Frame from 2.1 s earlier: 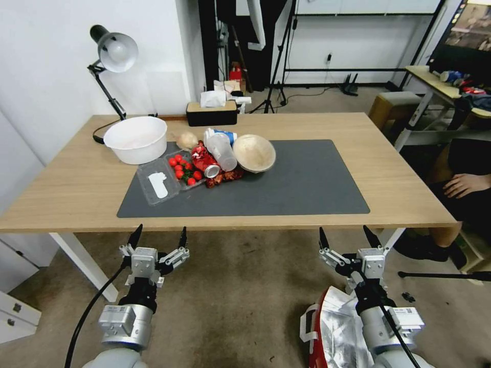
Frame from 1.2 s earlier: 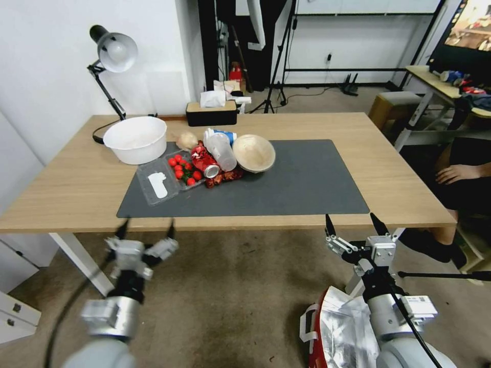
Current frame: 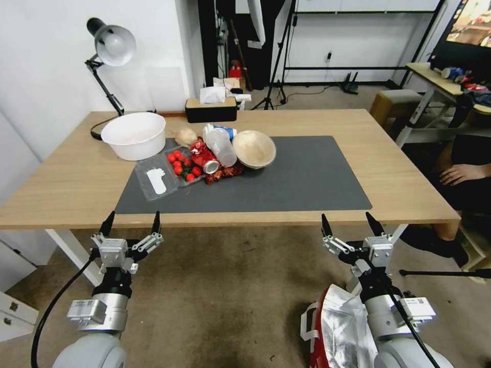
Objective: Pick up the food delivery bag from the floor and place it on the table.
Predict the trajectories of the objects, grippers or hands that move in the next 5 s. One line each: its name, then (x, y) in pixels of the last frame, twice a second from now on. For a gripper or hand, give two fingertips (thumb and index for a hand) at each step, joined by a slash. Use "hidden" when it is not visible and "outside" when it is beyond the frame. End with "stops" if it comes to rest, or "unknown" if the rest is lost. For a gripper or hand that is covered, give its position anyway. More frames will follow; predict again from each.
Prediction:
red and white delivery bag: (348, 337) (350, 336) (352, 334) (354, 332) (356, 330) (358, 328) (359, 326) (362, 325) (364, 323) (367, 322) (370, 320)
human hand: (449, 168)/(440, 177) (452, 167)/(443, 178) (454, 163)/(445, 174) (458, 159)/(448, 169) (462, 155)/(453, 164) (466, 151)/(457, 159) (470, 147)/(462, 155) (474, 143)/(468, 150) (479, 138)/(474, 144) (484, 133)/(479, 138) (487, 130)/(483, 134)
robot's left gripper: (116, 211)/(159, 211) (120, 213)/(163, 213) (122, 215)/(165, 215) (123, 215)/(165, 216) (124, 216)/(166, 217) (125, 217)/(168, 218) (131, 219)/(173, 221) stops

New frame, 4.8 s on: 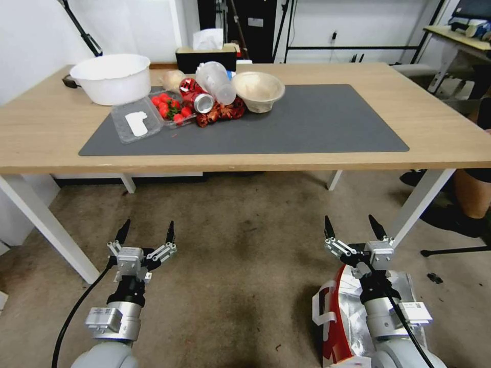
red and white delivery bag: (368, 321) (371, 319) (374, 318) (377, 316) (381, 315) (384, 313) (389, 311) stops
robot's right gripper: (370, 216)/(327, 217) (369, 216)/(327, 217) (369, 216)/(327, 216) (372, 213)/(330, 214) (374, 213)/(331, 213) (374, 213)/(331, 213) (374, 213)/(332, 213) (376, 213)/(335, 212) (433, 209)/(383, 208) (481, 227)/(425, 225) (490, 242)/(435, 238)

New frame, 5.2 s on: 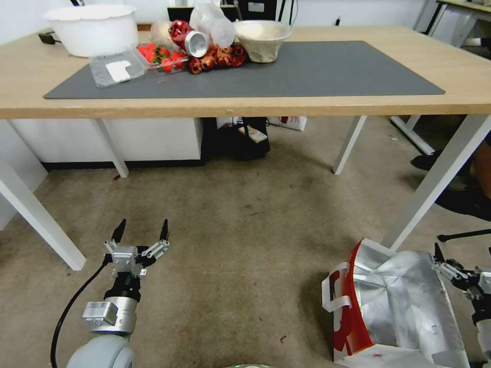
red and white delivery bag: (390, 310) (390, 310) (390, 310) (390, 310) (386, 308) (376, 304) (366, 300) (349, 290) (337, 284) (334, 286) (330, 289)
robot's left gripper: (127, 219)/(167, 220) (129, 218)/(169, 219) (128, 216)/(169, 217) (124, 216)/(166, 216) (125, 217)/(166, 217) (123, 218)/(164, 217) (118, 219)/(159, 217) (117, 218)/(158, 216) (111, 217)/(154, 215) (119, 213)/(160, 212) (118, 210)/(160, 211)
robot's right gripper: (490, 248)/(437, 243) (474, 257)/(427, 253) (455, 257)/(418, 255) (435, 261)/(419, 260) (428, 259)/(428, 259) (425, 255)/(425, 255) (403, 234)/(403, 234) (383, 214)/(383, 214) (364, 190)/(364, 190) (346, 192)/(346, 192) (352, 188)/(352, 188)

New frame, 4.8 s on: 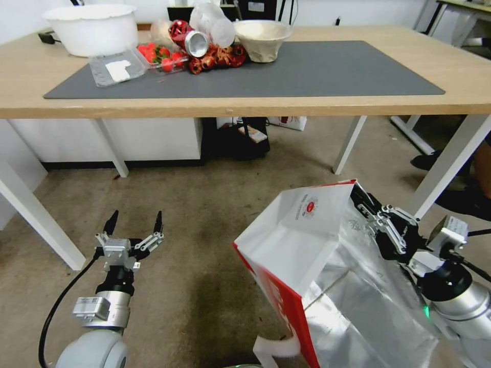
red and white delivery bag: (331, 287) (328, 292) (327, 297) (328, 299) (328, 299) (328, 299) (328, 299) (328, 302) stops
human hand: outside outside outside outside outside outside outside outside (486, 130)/(481, 134) (482, 134)/(476, 140) (477, 139)/(471, 146)
robot's right gripper: (350, 187)/(350, 188) (356, 192)/(356, 192) (360, 202)/(360, 202) stops

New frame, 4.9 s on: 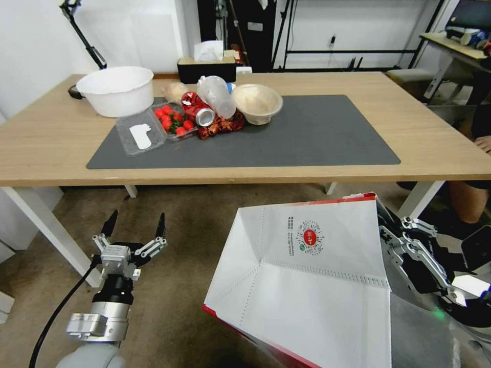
red and white delivery bag: (330, 303) (331, 303) (331, 305) (331, 306) (331, 307) (332, 307) (333, 308) (333, 308) (333, 295) (336, 260) (349, 225)
human hand: (478, 138)/(472, 145) (474, 142)/(467, 150) (470, 147)/(462, 155) (465, 152)/(457, 161) (461, 156)/(452, 166) (457, 160)/(447, 171) (454, 163)/(445, 174) stops
robot's right gripper: (362, 203)/(362, 204) (363, 204)/(363, 204) (365, 205)/(365, 205) (362, 207)/(362, 208) (363, 208)/(363, 208) (363, 209)/(363, 209) (363, 210)/(363, 210) (364, 210)/(364, 210) (370, 200)/(370, 201) (402, 150)/(402, 150) (448, 96)/(448, 96)

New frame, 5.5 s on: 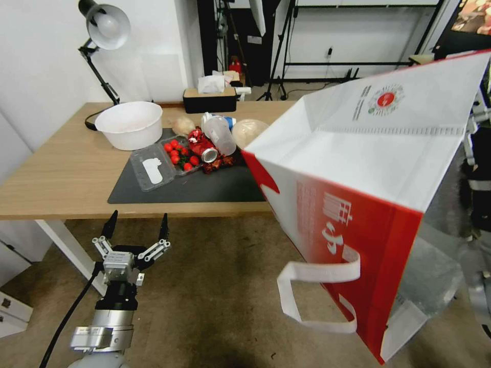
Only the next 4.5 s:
red and white delivery bag: (361, 196) (365, 179) (368, 161) (371, 147) (373, 140) (369, 129) (362, 126) (359, 128) stops
robot's right gripper: (473, 57)/(473, 57) (472, 24)/(472, 24) (457, 26)/(457, 26) (455, 43)/(455, 42) (462, 49)/(462, 49) (455, 52)/(454, 50) (456, 47)/(445, 30) (453, 58)/(433, 35) (443, 64)/(415, 53) (413, 103)/(382, 101)

